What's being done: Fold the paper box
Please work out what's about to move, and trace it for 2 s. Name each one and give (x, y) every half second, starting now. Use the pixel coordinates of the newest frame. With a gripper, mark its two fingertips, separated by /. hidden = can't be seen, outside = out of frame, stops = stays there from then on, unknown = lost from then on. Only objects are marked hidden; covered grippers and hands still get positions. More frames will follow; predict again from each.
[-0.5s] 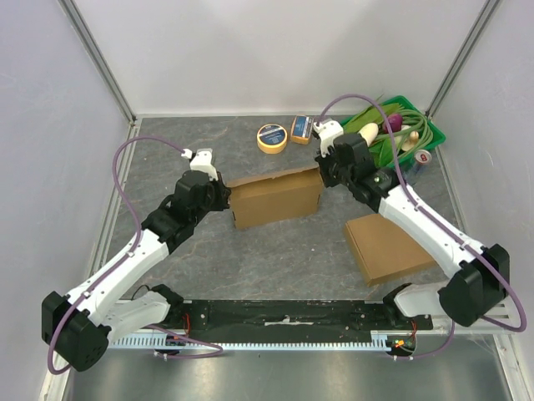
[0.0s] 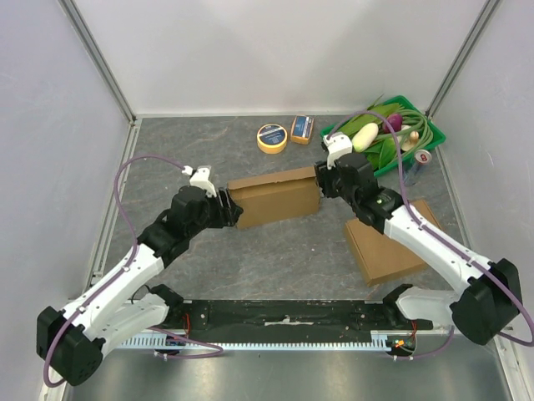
robot's left gripper: (226, 208)/(241, 208) (216, 195)/(231, 188) (225, 196)/(232, 187) (230, 198)/(233, 195) (229, 200)/(232, 197)
robot's right gripper: (317, 179)/(332, 174) (332, 165)/(357, 165) (317, 170)/(332, 172) (318, 177)/(324, 178) (319, 178)/(323, 179)

